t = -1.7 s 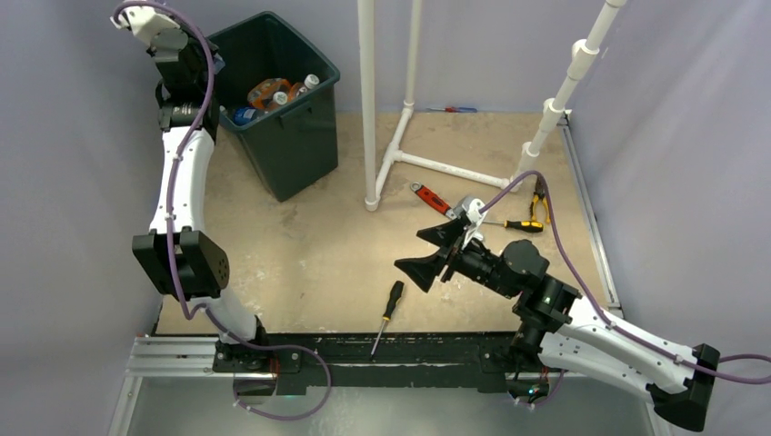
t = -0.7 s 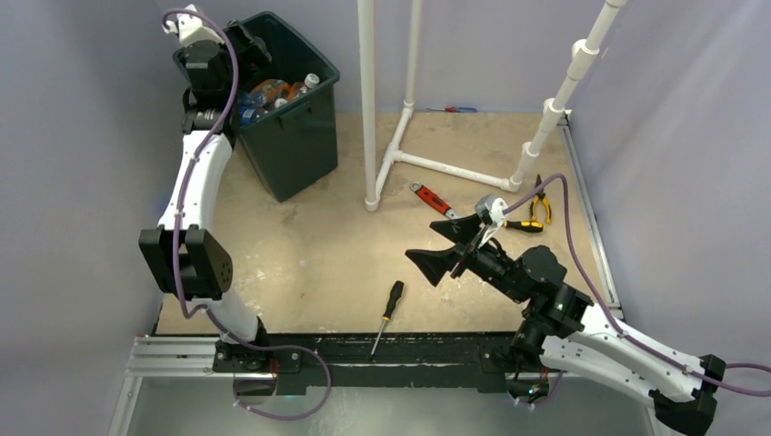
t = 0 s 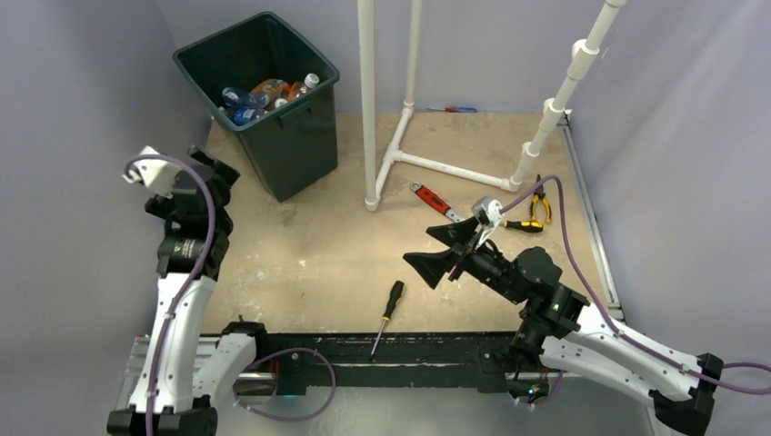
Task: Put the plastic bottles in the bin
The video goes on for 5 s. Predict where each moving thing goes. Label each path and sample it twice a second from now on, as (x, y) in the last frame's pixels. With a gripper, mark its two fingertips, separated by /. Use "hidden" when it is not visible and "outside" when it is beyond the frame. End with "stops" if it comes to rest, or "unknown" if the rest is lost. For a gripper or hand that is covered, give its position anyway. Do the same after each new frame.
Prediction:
robot's left gripper: (189, 197)/(217, 164) (191, 248)/(209, 214) (184, 241)/(199, 207) (165, 236)/(174, 200) (156, 244)/(162, 208) (171, 246)/(176, 217) (176, 240)/(181, 219) (206, 232)/(209, 221) (212, 241)/(218, 216) (188, 238)/(201, 205) (168, 215)/(191, 186)
robot's right gripper: (404, 253)/(426, 229) (407, 257)/(425, 233) (404, 264)/(420, 238) (403, 266)/(420, 240) (396, 265)/(414, 239) (395, 265)/(413, 240) (396, 265)/(414, 239) (396, 265)/(413, 239) (397, 265)/(415, 238) (395, 266)/(413, 239) (391, 268)/(409, 242)

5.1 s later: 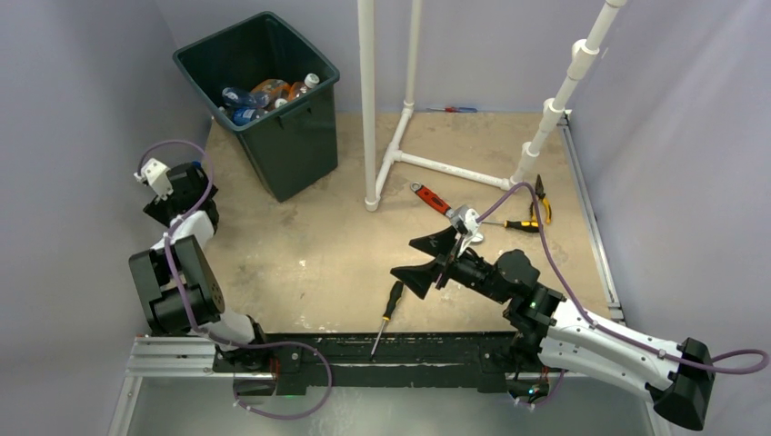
Pepsi bottle with blue cap: (188, 194) hidden hidden hidden (188, 218) (176, 185) (170, 121) (220, 91) (327, 94) (381, 155) (387, 187)
robot's left gripper: (172, 218)/(196, 191) (168, 215)/(197, 193) (173, 220)/(202, 203) (190, 216)/(207, 205) (193, 231)/(206, 219) (203, 225)/(215, 212) (176, 145)/(191, 136) (224, 113)/(239, 114) (304, 88)/(315, 96) (388, 191)/(396, 205) (376, 202)/(382, 219)
robot's right gripper: (391, 269)/(408, 242) (390, 271)/(407, 244) (393, 271)/(409, 243) (393, 271)/(409, 243) (398, 272)/(413, 243) (398, 277)/(412, 248) (395, 278)/(410, 252) (383, 255)/(404, 235) (375, 224)/(399, 207) (400, 215)/(418, 184) (419, 202)/(440, 167)

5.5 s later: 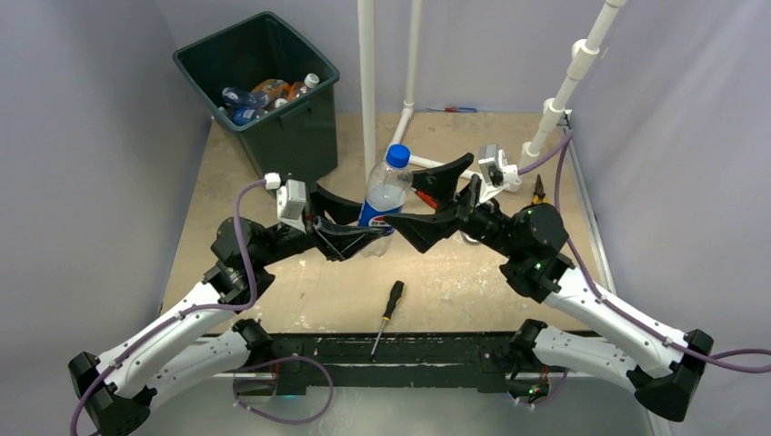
Pepsi bottle with blue cap: (384, 200) (385, 197) (399, 199) (414, 204) (405, 216) (403, 216) (397, 214) (388, 204) (315, 140) (240, 76) hidden
robot's left gripper: (380, 210)/(384, 227) (382, 209)/(386, 226) (374, 204)/(384, 232) (327, 171)/(351, 205) (391, 120)/(413, 159) (400, 134)/(416, 174) (406, 157)/(413, 178) (407, 164)/(411, 176) (307, 91)/(321, 100) outside (212, 15)/(242, 8)
robot's right gripper: (386, 213)/(399, 174) (371, 211)/(376, 186) (371, 209)/(374, 191) (398, 213)/(404, 193) (391, 224)/(398, 205) (389, 222)/(397, 205) (383, 222)/(391, 205) (381, 221)/(389, 204) (402, 244)/(415, 201) (395, 250)/(409, 215) (399, 249)/(414, 218)

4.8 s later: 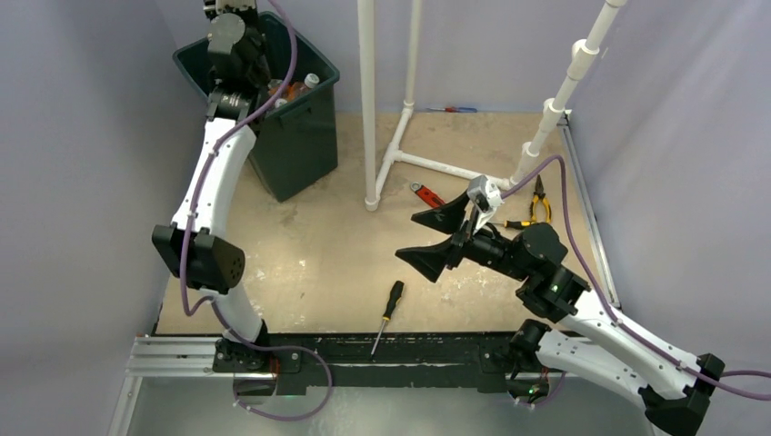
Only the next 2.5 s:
robot's left gripper: (222, 3)/(236, 1) (214, 13)/(259, 2) (209, 22)/(255, 8) (184, 110)/(230, 90) (220, 190)/(262, 178) (256, 199)/(293, 195)
robot's right gripper: (397, 249)/(411, 216) (399, 247)/(415, 217) (402, 243)/(420, 214) (425, 209)/(454, 190) (427, 197)/(462, 192) (429, 198)/(464, 194)

